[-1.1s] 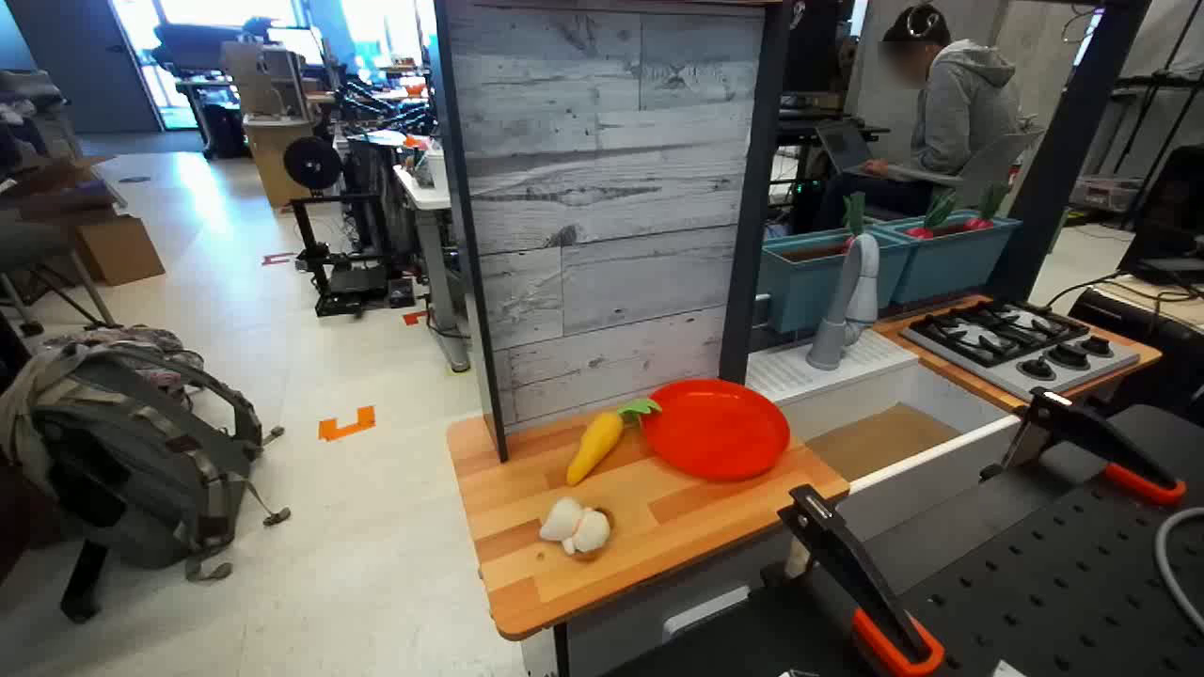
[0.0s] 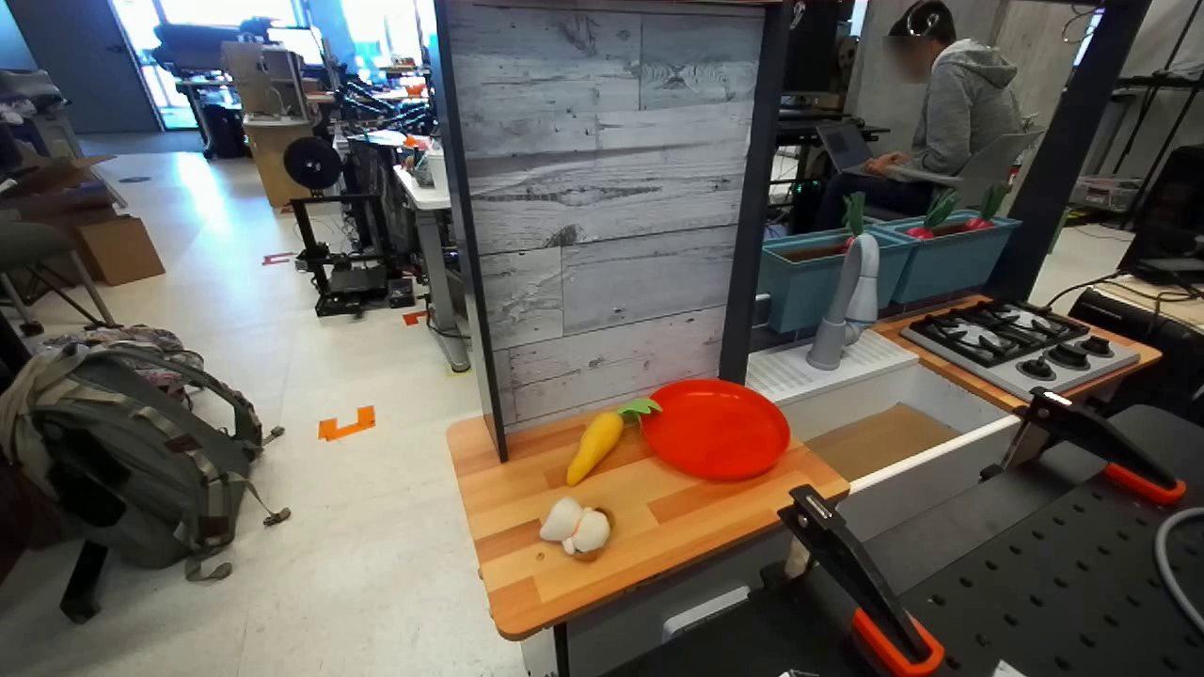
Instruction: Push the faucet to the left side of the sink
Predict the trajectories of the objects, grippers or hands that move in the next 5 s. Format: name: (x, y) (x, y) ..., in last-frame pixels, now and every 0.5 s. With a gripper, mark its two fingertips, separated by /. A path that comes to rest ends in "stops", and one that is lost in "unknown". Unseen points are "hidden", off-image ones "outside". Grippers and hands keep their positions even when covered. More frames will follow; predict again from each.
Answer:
gripper: outside outside outside (982, 20)/(880, 12) (977, 148)/(887, 138) (970, 229)/(886, 220) (950, 278)/(870, 269) (912, 281)/(837, 273) (901, 273)/(827, 265) (880, 287)/(842, 283) (867, 289)/(847, 285)

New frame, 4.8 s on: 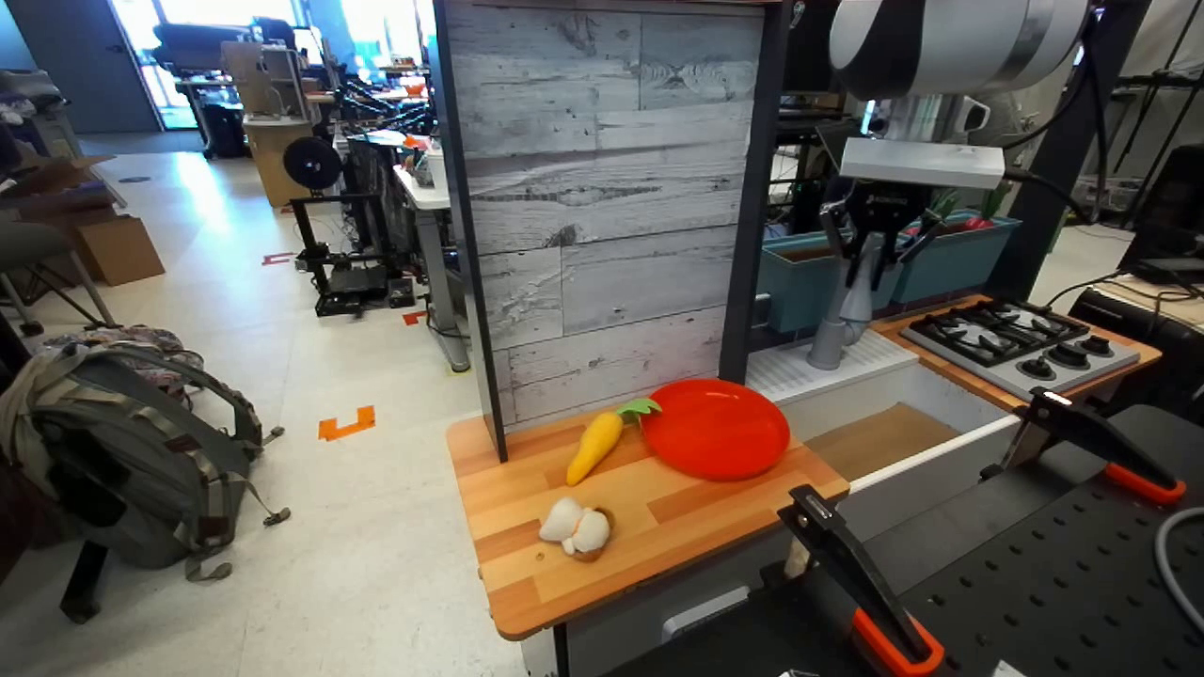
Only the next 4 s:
gripper: (872, 288)/(850, 285) (860, 288)/(840, 283) (851, 287)/(831, 281) (848, 285)/(828, 279) (833, 282)/(814, 275) (825, 273)/(801, 262) (823, 236)/(768, 208) (823, 188)/(761, 155) (882, 163)/(807, 129)

